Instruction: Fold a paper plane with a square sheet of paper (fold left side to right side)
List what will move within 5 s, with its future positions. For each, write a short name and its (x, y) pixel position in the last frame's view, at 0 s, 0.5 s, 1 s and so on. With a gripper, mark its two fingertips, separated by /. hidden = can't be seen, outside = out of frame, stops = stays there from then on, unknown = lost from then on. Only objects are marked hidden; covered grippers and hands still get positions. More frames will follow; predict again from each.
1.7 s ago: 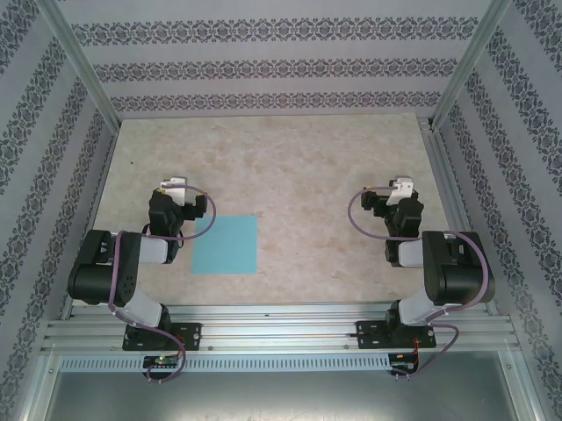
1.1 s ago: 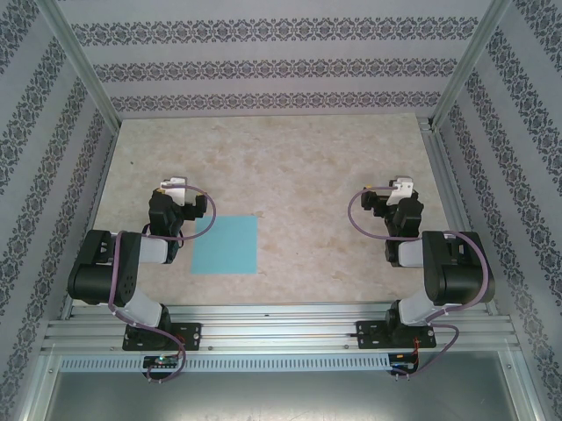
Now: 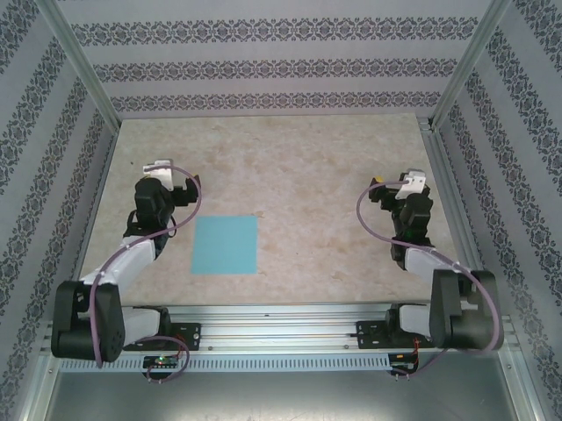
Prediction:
light blue paper sheet: (225, 244) (226, 244) (231, 243) (246, 242) (252, 240) (253, 240) (252, 239) (262, 233) (289, 205) (296, 190) (290, 190)
robot's left gripper: (161, 178)/(193, 177) (194, 227)/(219, 219) (207, 254)/(231, 245) (226, 249)/(250, 242) (232, 248)/(256, 241) (231, 248)/(256, 241) (231, 248)/(256, 241) (228, 239)/(253, 233) (224, 208)/(239, 200) (242, 183)/(248, 183) (257, 178)/(260, 183)
robot's right gripper: (378, 177)/(409, 181) (344, 181)/(372, 187) (312, 198)/(341, 201) (297, 207)/(323, 210) (274, 216)/(296, 219) (269, 219)/(287, 223) (259, 226)/(272, 228) (269, 221)/(272, 222) (297, 185)/(299, 186) (297, 176)/(298, 176) (293, 176)/(293, 176)

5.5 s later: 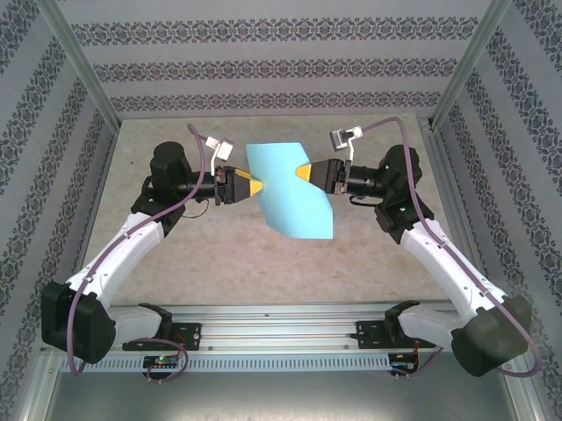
light blue paper sheet: (291, 190) (290, 211) (289, 232) (289, 232) (289, 229) (288, 229) (287, 228) (286, 228) (280, 231) (275, 232) (274, 228)
robot's left gripper: (261, 183)/(262, 186) (261, 188)/(261, 188) (263, 227)/(263, 227) (267, 228)/(267, 228) (268, 222)/(269, 222) (267, 225)/(267, 225) (267, 225)/(268, 224) (267, 224)/(268, 224) (260, 222)/(267, 218) (213, 202)/(224, 193) (234, 237)/(246, 227)
robot's right gripper: (296, 173)/(296, 174) (308, 175)/(312, 177) (336, 200)/(352, 205) (293, 228)/(307, 230) (267, 249)/(283, 246) (259, 241)/(273, 237) (265, 241)/(271, 239) (264, 241)/(270, 239) (264, 242)/(264, 242) (254, 236)/(254, 236) (266, 232)/(266, 232)

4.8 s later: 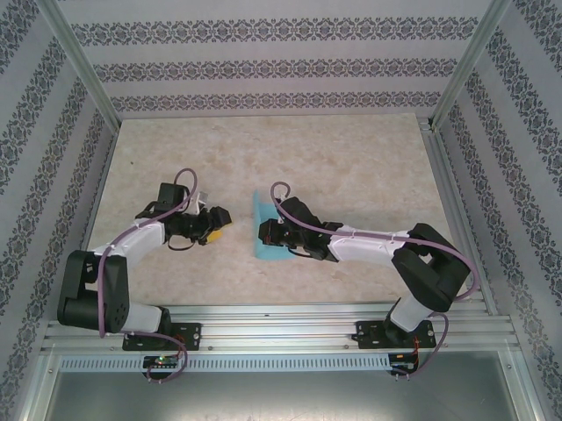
robot's left gripper: (222, 233)/(233, 223) (248, 234)/(262, 225) (259, 234)/(271, 228) (264, 234)/(273, 229) stops
robot's right gripper: (259, 233)/(259, 233) (277, 233)/(277, 233) (282, 235)/(282, 235) (285, 239)/(285, 239) (289, 235)/(295, 239) (306, 228)/(313, 231) (307, 228)/(312, 231) (307, 229)/(312, 231) (307, 229)/(312, 231) (298, 235)/(302, 237) (287, 235)/(289, 236)

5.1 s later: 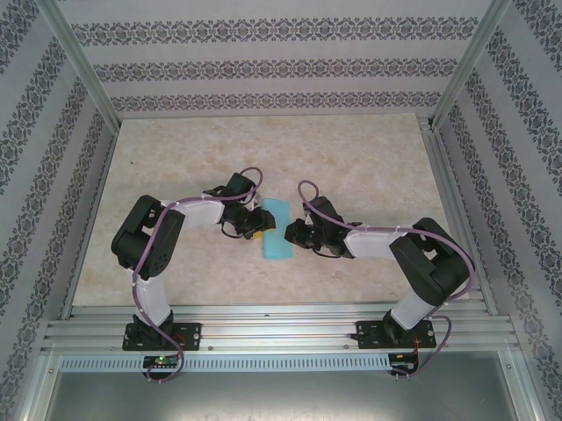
robot's left gripper: (264, 235)/(274, 230) (264, 235)/(274, 230) (262, 233)/(274, 228) (263, 218)/(268, 216) (271, 227)/(275, 225) (269, 230)/(273, 229) (269, 231)/(272, 230) (269, 231)/(272, 230) (269, 231)/(273, 230) (270, 243)/(275, 243) (273, 253)/(278, 253)
robot's right gripper: (285, 236)/(287, 237) (284, 240)/(286, 241) (284, 240)/(286, 241) (284, 240)/(286, 241) (285, 241)/(286, 241) (285, 241)/(286, 241) (283, 216)/(285, 217) (273, 210)/(275, 210) (277, 213)/(279, 214) stops

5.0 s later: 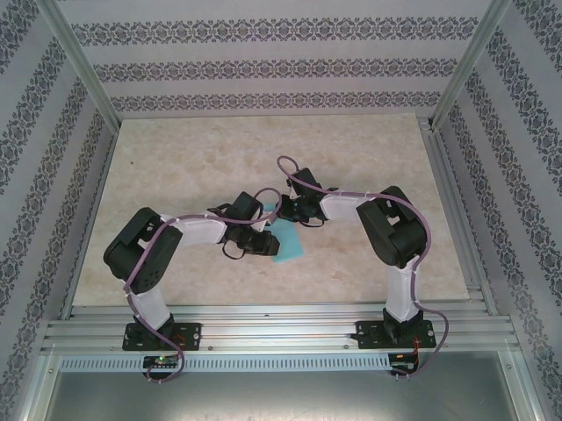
robot's left gripper: (273, 253)/(278, 253) (268, 251)/(272, 251) (269, 237)/(272, 236) (271, 241)/(274, 239) (271, 241)/(274, 240) (271, 241)/(274, 240) (272, 235)/(277, 234) (273, 222)/(279, 220) (268, 211)/(271, 209) (279, 225)/(281, 224) (277, 229)/(280, 228)
robot's right gripper: (278, 214)/(279, 214) (278, 213)/(280, 214) (278, 213)/(279, 214) (277, 212)/(280, 213) (289, 229)/(292, 229) (285, 249)/(287, 250) (286, 250)/(288, 250) (285, 249)/(286, 249) (285, 249)/(286, 249) (284, 248)/(286, 249) (288, 243)/(294, 244)

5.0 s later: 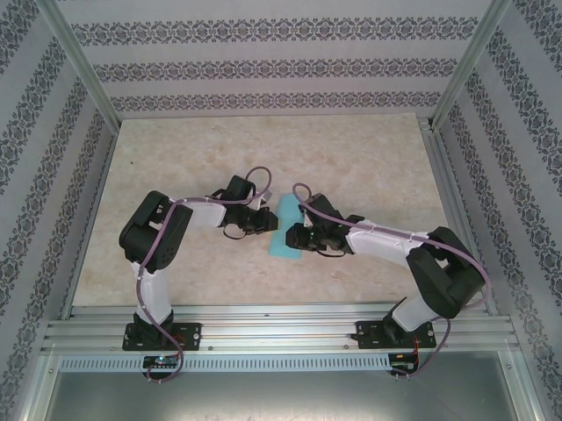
light blue paper sheet: (287, 225) (287, 226) (287, 230) (283, 229) (277, 221) (273, 215) (272, 212) (279, 207) (293, 200) (279, 209) (279, 209)
robot's left gripper: (277, 229)/(279, 229) (276, 236)/(278, 235) (271, 239)/(275, 237) (249, 220)/(254, 218) (233, 212)/(238, 210) (235, 219)/(240, 217) (237, 221)/(242, 219) (235, 218)/(240, 216) (235, 217)/(240, 215) (236, 218)/(241, 216) (251, 221)/(255, 220)
robot's right gripper: (288, 242)/(294, 243) (299, 223)/(310, 227) (293, 224)/(293, 224) (274, 227)/(274, 227) (267, 208)/(267, 208) (261, 206)/(261, 206) (253, 194)/(253, 194) (283, 174)/(283, 174) (287, 184)/(287, 184) (263, 199)/(263, 199) (279, 187)/(287, 191)

